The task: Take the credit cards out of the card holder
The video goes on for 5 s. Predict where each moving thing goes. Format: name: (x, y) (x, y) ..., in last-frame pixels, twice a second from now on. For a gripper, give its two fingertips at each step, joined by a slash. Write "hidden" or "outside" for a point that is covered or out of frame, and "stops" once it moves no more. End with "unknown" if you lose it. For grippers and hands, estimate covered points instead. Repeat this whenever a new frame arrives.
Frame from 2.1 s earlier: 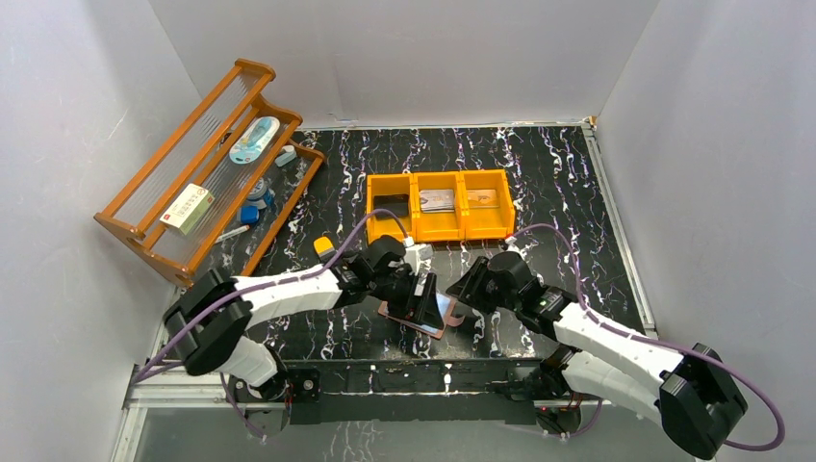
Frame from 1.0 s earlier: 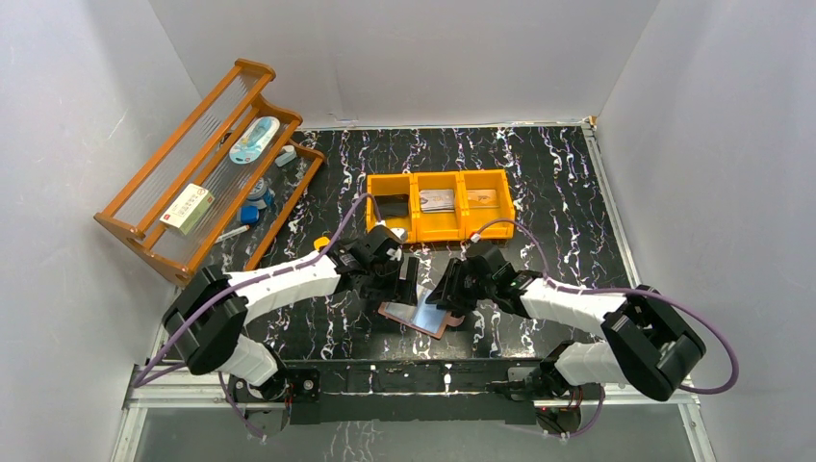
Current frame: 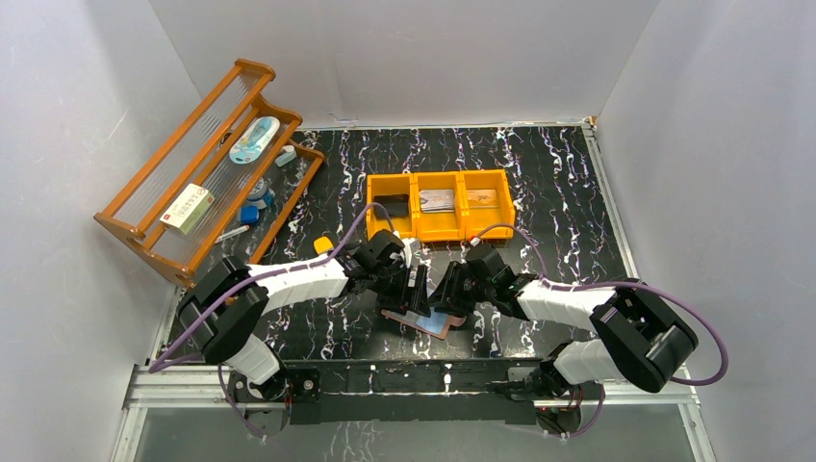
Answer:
robot's left gripper: (406, 312)/(429, 314) (381, 298)/(409, 299) (327, 291)/(361, 280) (321, 293)/(355, 281) (321, 296)/(355, 285) (353, 297)/(382, 292) (378, 297)/(401, 294) (389, 301)/(411, 301) (398, 306)/(416, 307) (405, 313)/(422, 314) (421, 314)/(439, 313)
robot's right gripper: (426, 303)/(435, 308) (426, 293)/(439, 299) (406, 285)/(433, 290) (400, 291)/(426, 294) (403, 294)/(414, 294) (397, 297)/(405, 299) (401, 298)/(407, 302) (403, 299)/(408, 304) (403, 299)/(409, 304) (413, 294)/(424, 301) (455, 277)/(467, 287)

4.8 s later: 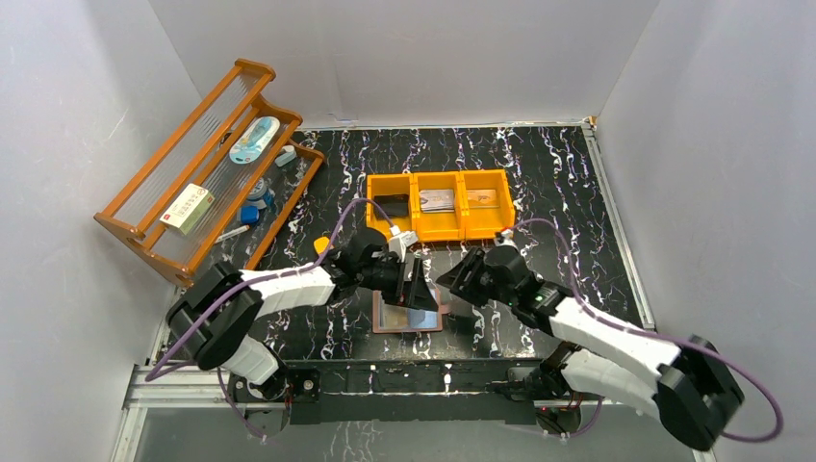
robot's left gripper: (420, 307)/(437, 308) (414, 308)/(435, 309) (368, 282)/(398, 284) (358, 292)/(385, 289) (373, 297)/(392, 295) (377, 306)/(391, 305) (382, 306)/(394, 306) (385, 314)/(393, 313) (381, 315)/(390, 314) (378, 314)/(390, 313) (362, 307)/(382, 305)
robot's right gripper: (438, 280)/(450, 289) (457, 283)/(470, 294) (437, 284)/(452, 292) (419, 294)/(429, 298) (406, 305)/(415, 308) (399, 307)/(407, 310) (400, 310)/(406, 312) (398, 312)/(402, 313) (401, 314)/(401, 314) (410, 320)/(410, 320) (404, 286)/(415, 288)

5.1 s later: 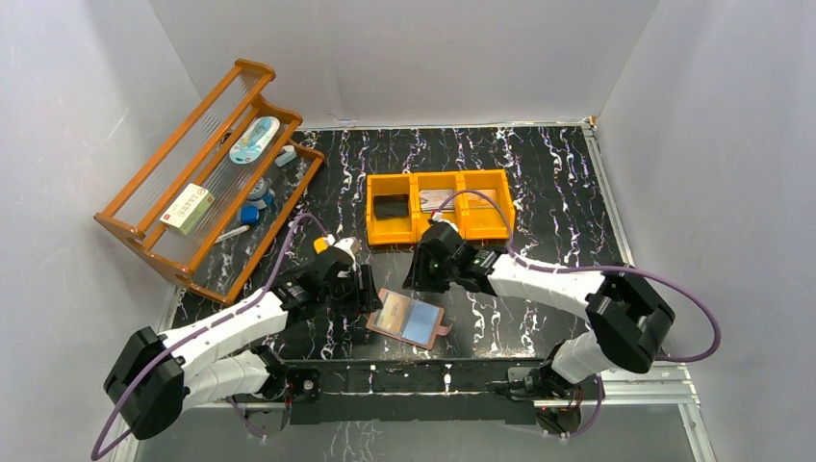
robot's left gripper: (360, 306)/(380, 304) (350, 305)/(371, 302) (352, 304)/(374, 301) (355, 305)/(376, 303) (371, 308)/(390, 307) (376, 312)/(394, 311) (374, 315)/(393, 314) (377, 317)/(393, 316) (385, 316)/(399, 316) (394, 317)/(407, 318) (413, 319)/(426, 321)
robot's right gripper: (404, 286)/(414, 288) (408, 309)/(418, 309) (405, 311)/(414, 311) (408, 312)/(411, 312) (407, 312)/(409, 312) (407, 312)/(409, 313) (407, 312)/(409, 313) (407, 312)/(409, 313) (405, 312)/(409, 313) (406, 310)/(417, 311) (444, 306)/(460, 312)

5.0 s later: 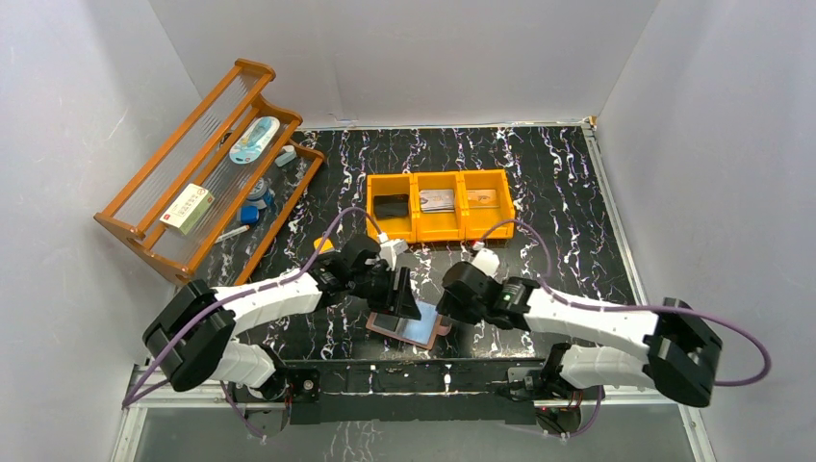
robot's left gripper: (407, 315)/(421, 317) (395, 305)/(416, 309) (363, 300)/(392, 301) (379, 300)/(405, 301) (390, 308)/(410, 309) (391, 311)/(407, 309) (398, 319)/(407, 316) (396, 319)/(399, 318) stops
robot's right gripper: (437, 307)/(451, 312) (437, 302)/(450, 308) (422, 325)/(430, 327) (425, 322)/(426, 322) (424, 323)/(425, 323) (423, 323)/(425, 324) (423, 323)/(424, 324) (421, 323)/(423, 324) (421, 323)/(423, 323) (416, 309)/(421, 310) (408, 313)/(413, 314)

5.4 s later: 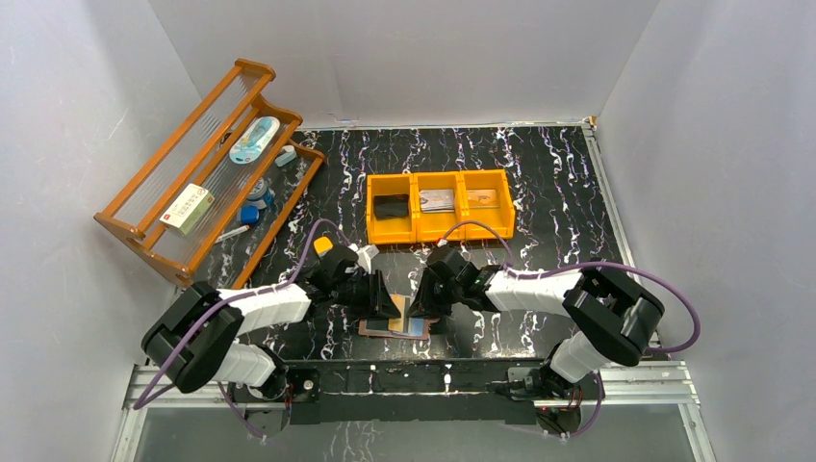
gold credit card: (398, 314) (395, 313) (387, 309) (369, 297) (354, 293) (360, 271) (374, 241) (387, 221) (394, 219) (400, 221) (405, 224)
robot's left gripper: (394, 316)/(400, 315) (392, 314)/(394, 314) (385, 310)/(386, 310) (366, 299)/(367, 299) (348, 297)/(349, 297) (360, 272)/(361, 272) (373, 240)/(374, 240) (385, 222)/(386, 221) (396, 215)/(397, 215) (399, 222)/(399, 221) (387, 234)/(399, 223)
robot's right gripper: (409, 313)/(412, 314) (410, 313)/(412, 314) (410, 312)/(413, 313) (398, 301)/(402, 301) (395, 315)/(400, 315) (405, 260)/(433, 263) (430, 236)/(448, 247) (420, 231)/(432, 239) (415, 228)/(423, 236) (406, 220)/(407, 222) (410, 225)/(410, 225)

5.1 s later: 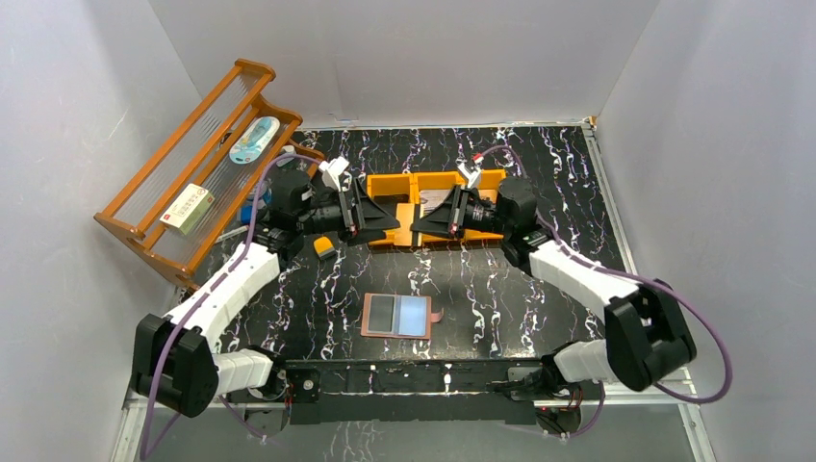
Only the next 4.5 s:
robot's left gripper: (385, 234)/(399, 223) (306, 230)/(343, 223) (284, 258)/(323, 252) (288, 258)/(326, 253) (286, 257)/(325, 252) (283, 257)/(322, 252) (284, 260)/(323, 256) stops
robot's right gripper: (412, 225)/(412, 225) (463, 216)/(463, 216) (490, 206)/(490, 206) (490, 195)/(490, 195) (487, 195)/(487, 195) (484, 186)/(484, 186) (482, 191)/(483, 186) (486, 197)/(490, 186) (488, 194)/(495, 181) (472, 174)/(496, 168)

